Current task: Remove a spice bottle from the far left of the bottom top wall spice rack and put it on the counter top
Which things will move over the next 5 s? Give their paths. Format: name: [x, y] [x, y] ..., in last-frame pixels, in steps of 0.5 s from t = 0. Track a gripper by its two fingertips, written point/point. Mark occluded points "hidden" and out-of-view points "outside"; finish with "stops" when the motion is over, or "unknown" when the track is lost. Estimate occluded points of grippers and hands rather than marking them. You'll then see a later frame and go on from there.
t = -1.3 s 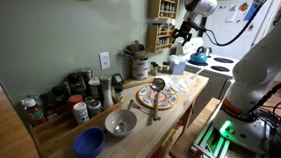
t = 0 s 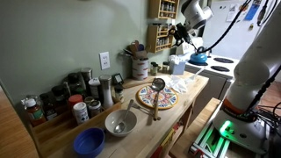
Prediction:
gripper: [171, 46]/[166, 38] [170, 46]/[165, 37] [166, 46]/[163, 37] [164, 47]/[161, 38] [161, 48]/[159, 39] [160, 48]/[158, 39] [160, 48]/[158, 39] [159, 48]/[157, 39] [160, 49]/[158, 39] [162, 49]/[160, 40] [164, 53]/[161, 44]

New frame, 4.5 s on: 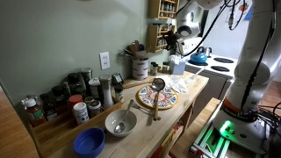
gripper: [163, 49]/[160, 40] [164, 53]/[161, 44] [166, 48]/[162, 40] [170, 44]/[163, 37] [170, 40]/[163, 36] [170, 41]/[163, 37] [168, 42]/[162, 40] [167, 42]/[161, 40] [165, 42]/[160, 41] [163, 42]/[158, 42] [162, 43]/[157, 43]

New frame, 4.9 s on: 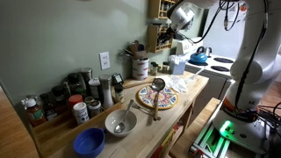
glass spice bottle: [158, 43] [158, 43] [158, 43] [159, 41] [160, 40] [161, 40] [163, 39] [165, 44] [166, 50] [167, 55] [167, 58]
gripper: [162, 43]/[157, 42] [160, 43]/[158, 43] [160, 43]/[158, 42] [161, 40]/[158, 40] [162, 39]/[160, 38] [165, 37]/[162, 37] [166, 37]/[163, 36] [168, 41]/[165, 40] [169, 47]/[166, 47] [170, 50]/[166, 51] [169, 51]/[166, 52]

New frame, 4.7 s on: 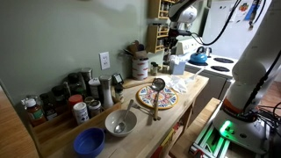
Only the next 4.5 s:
glass spice bottle: [167, 56] [166, 58] [165, 62] [164, 66] [164, 68] [163, 69] stops
gripper: [169, 51]/[166, 51] [169, 53]/[165, 53] [168, 59]/[164, 59] [167, 62]/[163, 63] [166, 65]/[162, 65] [165, 67]/[161, 67] [166, 66]/[160, 67] [168, 65]/[160, 66] [167, 59]/[160, 59] [173, 46]/[166, 48]

